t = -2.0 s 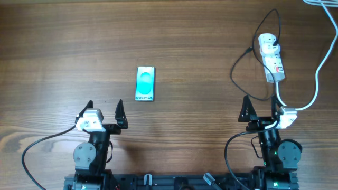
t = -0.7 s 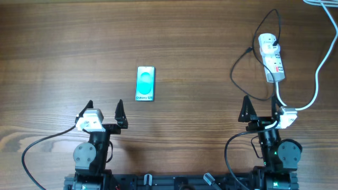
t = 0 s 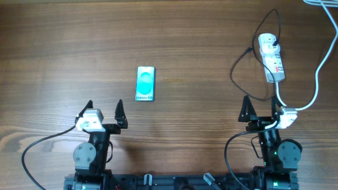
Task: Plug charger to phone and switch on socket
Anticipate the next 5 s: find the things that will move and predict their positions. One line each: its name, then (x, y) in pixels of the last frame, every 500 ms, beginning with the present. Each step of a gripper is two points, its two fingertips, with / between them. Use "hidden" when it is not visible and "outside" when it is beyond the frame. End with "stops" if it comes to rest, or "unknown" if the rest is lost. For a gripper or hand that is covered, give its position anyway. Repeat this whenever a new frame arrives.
robot's left gripper: (92, 102)/(120, 101) (96, 101)/(123, 102) (90, 96)/(120, 97) (76, 70)/(111, 69) (110, 55)/(141, 58) (122, 64)/(150, 65) (130, 75)/(155, 75) (133, 84)/(157, 85) (136, 84)/(159, 84) stops

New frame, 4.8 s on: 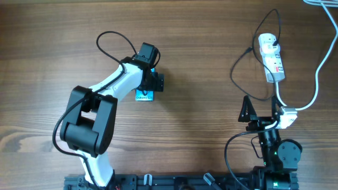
blue Galaxy phone: (145, 83) (145, 83) (146, 83) (147, 84) (147, 86) (149, 89) (155, 93) (162, 97) (169, 95) (172, 90) (174, 86)
robot's left gripper: (136, 86)/(159, 87) (137, 85)/(160, 86) (137, 85)/(159, 85) (140, 84)/(157, 84) (141, 84)/(156, 85) (141, 89)/(156, 90) (146, 92)/(161, 90) (157, 99)/(171, 95) (167, 102)/(180, 95) (168, 93)/(176, 82) (172, 91)/(178, 79)

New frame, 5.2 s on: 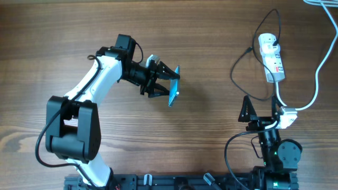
blue Galaxy phone: (174, 86) (173, 84) (170, 80) (167, 76) (166, 74) (163, 74) (160, 74) (162, 76) (166, 78) (170, 79) (171, 79)
robot's left gripper: (172, 91)/(178, 79) (170, 88)/(177, 77) (166, 84)/(174, 74) (162, 81)/(170, 70) (162, 79)/(170, 68) (159, 80)/(166, 67) (156, 80)/(163, 67) (158, 81)/(165, 67) (163, 83)/(170, 69) (168, 85)/(176, 71) (169, 84)/(177, 71)
robot's right gripper: (246, 96)/(272, 96) (243, 97)/(262, 97) (220, 112)/(228, 110) (223, 95)/(238, 97) (221, 91)/(240, 93) (192, 94)/(213, 96) (183, 83)/(203, 84) (165, 81)/(180, 79) (166, 80)/(178, 79) (168, 78)/(175, 78) (172, 78)/(174, 79)

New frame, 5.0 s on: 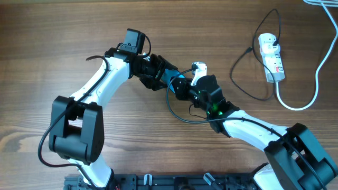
blue Galaxy phone: (171, 79) (172, 78) (171, 78) (166, 84) (163, 87) (162, 87) (162, 86) (161, 86) (159, 86) (158, 86) (147, 81)
robot's left gripper: (169, 84)/(177, 71) (168, 84)/(178, 67) (139, 74)/(154, 55) (119, 93)/(139, 75) (110, 105)/(129, 93) (126, 98)/(143, 82) (146, 100)/(156, 83) (152, 92)/(156, 77) (154, 86)/(155, 78) (155, 83)/(156, 82) (148, 79)/(148, 78)
robot's right gripper: (172, 78)/(174, 79) (172, 77)/(173, 77) (176, 76)/(177, 76) (170, 85)/(170, 86) (169, 86)/(169, 87) (168, 87)/(168, 88) (165, 86)/(165, 86) (163, 85)/(163, 86) (161, 86)/(161, 87) (160, 85)/(160, 86) (160, 82)/(161, 93)

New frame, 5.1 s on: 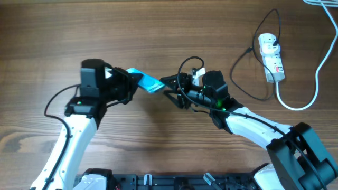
blue Galaxy phone: (145, 80) (145, 83) (153, 85) (158, 86) stops
robot's left gripper: (141, 77)/(141, 77) (147, 79)/(147, 79) (157, 81)/(157, 80) (161, 83)/(161, 82) stops
robot's right gripper: (162, 80)/(165, 91) (192, 82)/(204, 88) (240, 70)/(252, 80) (248, 61)/(259, 71) (240, 54)/(250, 64) (238, 50)/(248, 59) (244, 52)/(252, 59) (234, 53)/(237, 54) (201, 73)/(206, 73) (195, 70)/(207, 69) (196, 65)/(208, 64)

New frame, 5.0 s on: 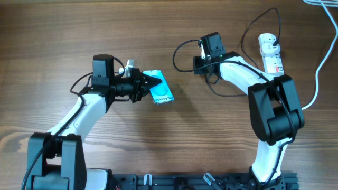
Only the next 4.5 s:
blue Galaxy phone: (158, 87) (158, 87) (158, 86) (159, 70) (157, 57) (156, 53) (156, 53) (153, 53) (148, 52) (149, 52)
black charger cable plug: hidden hidden hidden (190, 91) (176, 91) (167, 87) (166, 82) (166, 80) (166, 78) (165, 77)
robot's left gripper: (160, 83)/(161, 82) (160, 83)/(161, 82) (160, 82)/(161, 82) (162, 68)/(162, 68) (159, 49)/(159, 49) (158, 47)/(158, 47) (158, 47)/(158, 47) (145, 43)/(145, 43) (149, 46)/(149, 45) (151, 46)/(151, 46)
robot's right gripper: (196, 65)/(208, 64) (204, 66)/(204, 65) (206, 71)/(206, 71) (192, 98)/(192, 98) (180, 92)/(180, 91) (171, 92)/(171, 92) (169, 86)/(169, 86) (169, 85)/(169, 85) (169, 83)/(169, 83) (168, 82)/(168, 82)

